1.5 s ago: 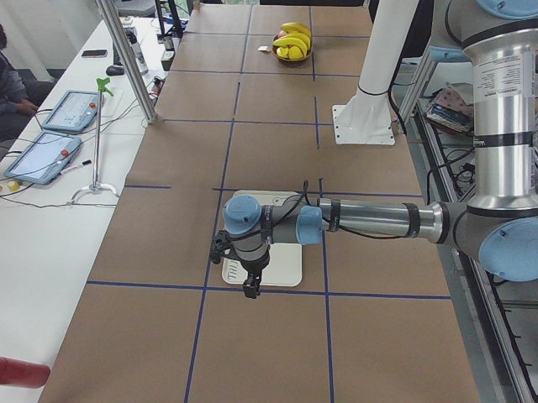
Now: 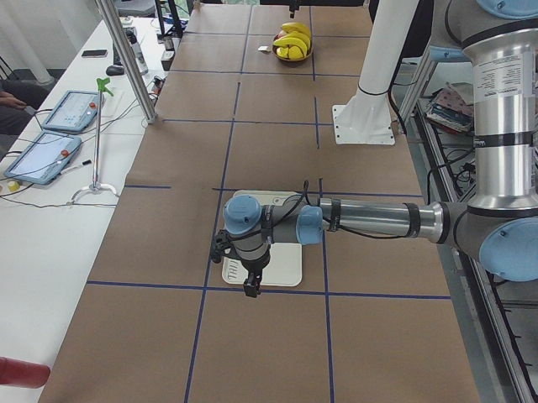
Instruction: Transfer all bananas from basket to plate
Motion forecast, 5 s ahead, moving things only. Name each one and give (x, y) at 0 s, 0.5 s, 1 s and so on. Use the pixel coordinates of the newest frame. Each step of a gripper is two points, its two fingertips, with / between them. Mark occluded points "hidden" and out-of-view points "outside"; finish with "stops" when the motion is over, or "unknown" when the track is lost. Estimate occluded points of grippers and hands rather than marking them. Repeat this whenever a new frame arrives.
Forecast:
yellow banana: (297, 29) (297, 29) (297, 29) (298, 27) (302, 23) (302, 21) (291, 27) (279, 32) (277, 49) (278, 72) (282, 87)
robot's left gripper: (257, 292)/(265, 264) (257, 292)/(265, 264) (257, 292)/(265, 264) (257, 292)/(265, 264) (257, 292)/(265, 264) (256, 291)/(265, 263) (236, 271)/(248, 245) (217, 251)/(233, 227) (221, 217)/(235, 196) (232, 169)/(239, 147) (253, 125)/(254, 104)
robot's right gripper: (294, 21)/(299, 14) (299, 32)/(303, 24) (303, 36)/(307, 26) (305, 36)/(307, 28) (306, 33)/(308, 29) (313, 24)/(314, 21) (300, 20)/(302, 18) (288, 33)/(289, 32) (284, 55)/(286, 55) (286, 78)/(288, 79) (290, 93)/(291, 95)

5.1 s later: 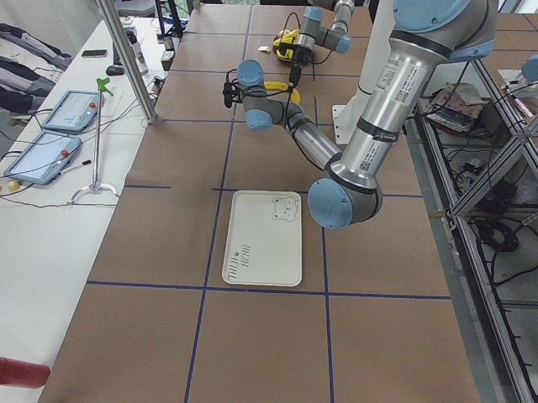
yellow banana: (282, 89) (282, 93) (281, 96) (281, 96) (280, 96) (272, 106) (263, 119) (266, 131) (262, 172) (258, 213) (261, 244)
robot's left gripper: (255, 122)/(255, 101) (269, 107)/(268, 87) (276, 104)/(275, 86) (276, 102)/(276, 90) (274, 99)/(274, 92) (266, 105)/(266, 98) (255, 122)/(254, 115) (258, 136)/(258, 130) (263, 175)/(261, 169) (249, 218)/(246, 211) (252, 255)/(249, 247)
robot's right gripper: (290, 95)/(291, 96) (290, 100)/(290, 101) (290, 101)/(291, 103) (291, 102)/(291, 103) (291, 99)/(291, 101) (288, 88)/(290, 91) (286, 83)/(290, 81) (281, 69)/(286, 63) (282, 54)/(285, 45) (278, 40)/(279, 31) (280, 29)/(279, 20)

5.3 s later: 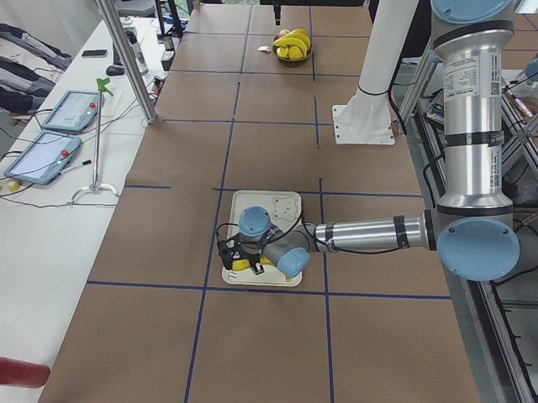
robot's left gripper: (253, 268)/(250, 260) (247, 268)/(244, 260) (245, 269)/(242, 261) (246, 271)/(241, 258) (243, 253)/(239, 229) (241, 240)/(239, 215) stops
robot's right gripper: (280, 28)/(279, 19) (280, 28)/(279, 19) (280, 28)/(279, 18) (280, 28)/(279, 18) (283, 27)/(282, 18) (289, 29)/(290, 21) (295, 45)/(298, 37) (299, 47)/(302, 38) (300, 50)/(303, 43) stops

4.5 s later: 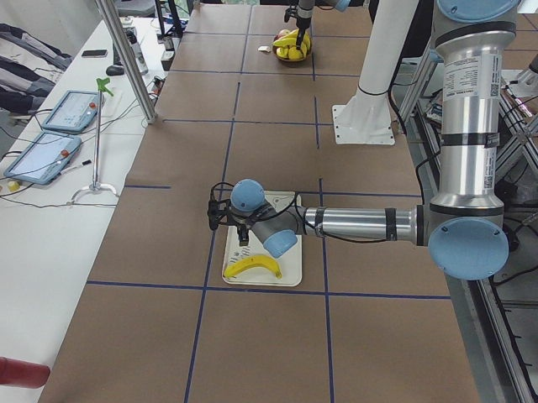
yellow banana: (291, 44) (287, 45) (284, 47) (280, 52) (278, 72) (276, 91) (275, 100) (274, 102) (272, 105) (270, 108) (266, 118)
robot's left gripper: (242, 239)/(240, 214) (242, 239)/(241, 214) (241, 236)/(240, 211) (232, 214)/(233, 189) (235, 161)/(236, 139) (250, 126)/(249, 105) (263, 112)/(263, 92) (271, 108)/(270, 91) (271, 104)/(270, 96) (268, 107)/(268, 99) (257, 121)/(256, 113)
robot's right gripper: (299, 52)/(302, 46) (299, 49)/(300, 46) (295, 47)/(297, 44) (287, 60)/(288, 59) (287, 81)/(288, 80) (285, 101)/(286, 101) (284, 108)/(285, 109) (285, 109)/(285, 110) (285, 109)/(286, 109) (284, 104)/(285, 106) (279, 100)/(282, 102)

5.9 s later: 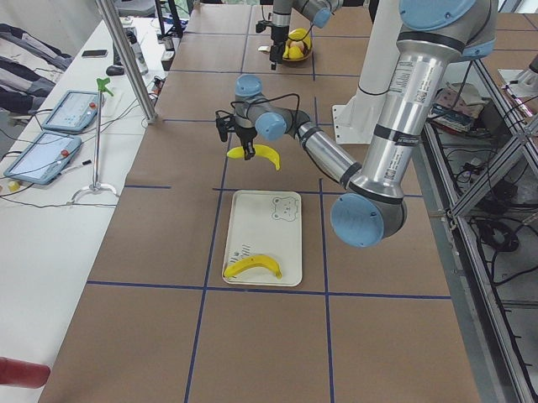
yellow banana: (255, 154) (252, 185) (249, 216) (247, 241) (249, 243) stops
robot's left gripper: (247, 161)/(245, 154) (242, 202)/(237, 195) (240, 233)/(234, 226) (240, 251)/(234, 244) (242, 252)/(232, 241) (245, 244)/(234, 223) (241, 219)/(234, 196) (240, 212)/(234, 189) stops
robot's right gripper: (275, 72)/(280, 66) (278, 57)/(282, 47) (277, 52)/(281, 42) (277, 51)/(281, 41) (278, 51)/(281, 41) (281, 49)/(284, 39) (290, 43)/(291, 32) (295, 42)/(296, 34) (300, 40)/(300, 32) (301, 42)/(301, 33) (301, 45)/(301, 37)

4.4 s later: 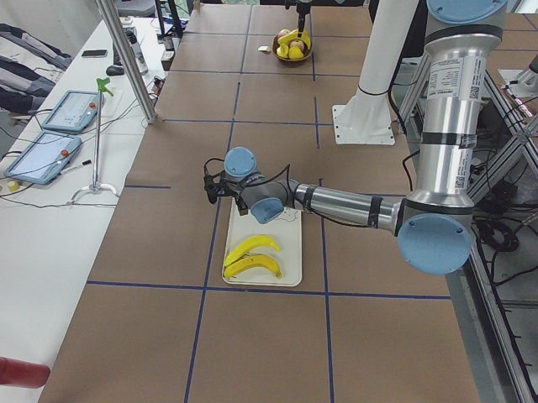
yellow banana: (296, 37) (296, 37) (295, 38) (294, 38) (288, 36) (283, 40) (279, 61) (275, 82) (272, 94) (272, 101) (272, 102)
robot's left gripper: (241, 210)/(236, 187) (241, 210)/(236, 187) (241, 210)/(236, 187) (242, 210)/(236, 187) (242, 209)/(237, 186) (240, 195)/(237, 173) (243, 169)/(243, 147) (250, 142)/(252, 121) (253, 122)/(255, 101) (263, 110)/(263, 90) (267, 107)/(267, 91)
robot's right gripper: (301, 40)/(301, 32) (301, 44)/(301, 36) (302, 46)/(302, 38) (301, 44)/(301, 41) (299, 38)/(299, 35) (289, 42)/(290, 40) (282, 60)/(283, 59) (280, 84)/(281, 83) (280, 101)/(282, 101) (279, 107)/(281, 107) (279, 107)/(280, 107)

